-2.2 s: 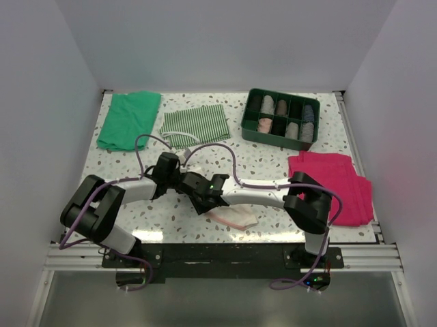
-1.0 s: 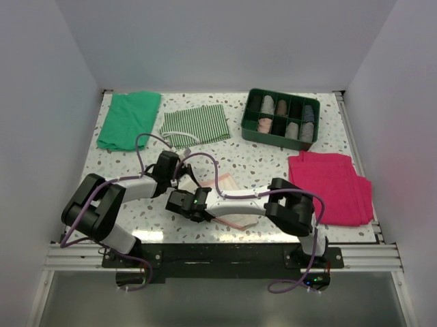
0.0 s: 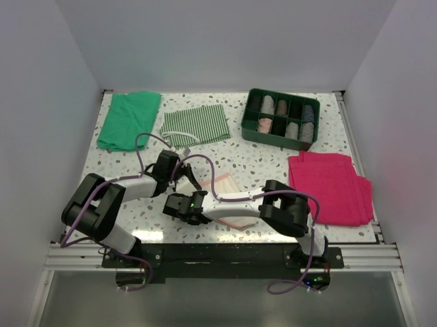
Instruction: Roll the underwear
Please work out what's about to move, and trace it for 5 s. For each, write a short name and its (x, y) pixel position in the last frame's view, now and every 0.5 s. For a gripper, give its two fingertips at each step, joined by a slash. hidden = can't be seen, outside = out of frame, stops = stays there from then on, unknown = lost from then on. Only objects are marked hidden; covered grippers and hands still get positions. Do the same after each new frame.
robot's left gripper: (200, 188)/(201, 188) (200, 188)/(201, 188) (194, 184)/(195, 183) (190, 188)/(190, 188) (199, 177)/(200, 177) (208, 174)/(208, 174) (214, 173)/(215, 173) (217, 171)/(217, 171) (219, 171)/(220, 171) (219, 166)/(227, 165) (211, 166)/(220, 165)
robot's right gripper: (202, 210)/(206, 208) (204, 208)/(204, 208) (197, 211)/(197, 211) (203, 211)/(203, 211) (209, 203)/(209, 203) (218, 199)/(218, 199) (222, 199)/(222, 199) (226, 196)/(226, 196) (229, 196)/(230, 196) (235, 197)/(239, 198) (232, 178)/(232, 178)

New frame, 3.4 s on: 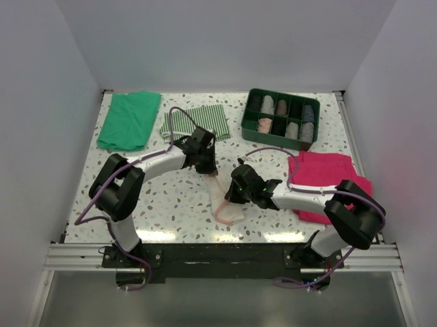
robot's left gripper: (216, 172)/(217, 172) (219, 172)/(219, 172) (219, 166)/(227, 166) (216, 161)/(225, 160) (202, 179)/(211, 179) (209, 181)/(213, 181) (204, 180)/(208, 179) (200, 177)/(206, 177) (196, 176)/(210, 176) (189, 172)/(206, 171) (184, 172)/(204, 170)
robot's right gripper: (226, 197)/(226, 197) (229, 195)/(229, 195) (231, 198)/(235, 199) (237, 182)/(237, 182) (228, 175)/(228, 175) (223, 171)/(223, 171) (220, 178)/(220, 178) (219, 172)/(219, 172) (224, 193)/(224, 193) (218, 184)/(218, 184) (213, 176)/(213, 176)

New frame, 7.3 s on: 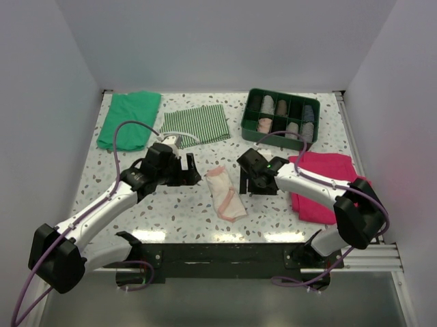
robot's left gripper: (179, 178)/(200, 177) (178, 179)/(199, 179) (177, 180)/(199, 179) (174, 180)/(195, 180) (170, 179)/(192, 178) (162, 176)/(185, 174) (188, 164)/(208, 166) (203, 171)/(220, 173) (201, 174)/(218, 176) (199, 181)/(216, 183) (195, 188)/(212, 189)
robot's right gripper: (245, 191)/(265, 192) (251, 202)/(270, 202) (247, 206)/(266, 206) (236, 172)/(255, 172) (218, 176)/(237, 173) (214, 181)/(233, 178) (225, 205)/(246, 204) (226, 223)/(247, 221) (225, 224)/(247, 218) (225, 220)/(248, 216) (232, 203)/(255, 202)

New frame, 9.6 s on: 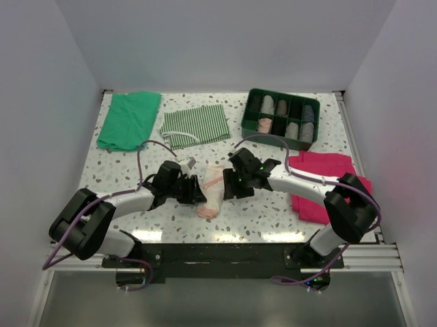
robot's left gripper: (200, 199)/(206, 200) (202, 200)/(205, 200) (205, 200)/(205, 200) (206, 199)/(206, 199) (206, 199)/(206, 199) (206, 199)/(206, 199) (206, 199)/(206, 199) (199, 197)/(199, 197) (182, 190)/(191, 189) (179, 191)/(188, 190) (182, 193)/(191, 192)
robot's right gripper: (225, 198)/(236, 197) (223, 203)/(235, 200) (216, 207)/(226, 199) (212, 216)/(217, 207) (212, 220)/(216, 209) (213, 217)/(216, 210) (213, 212)/(214, 211) (208, 213)/(209, 212) (205, 215)/(206, 214) (205, 208)/(206, 208) (206, 206)/(207, 206)

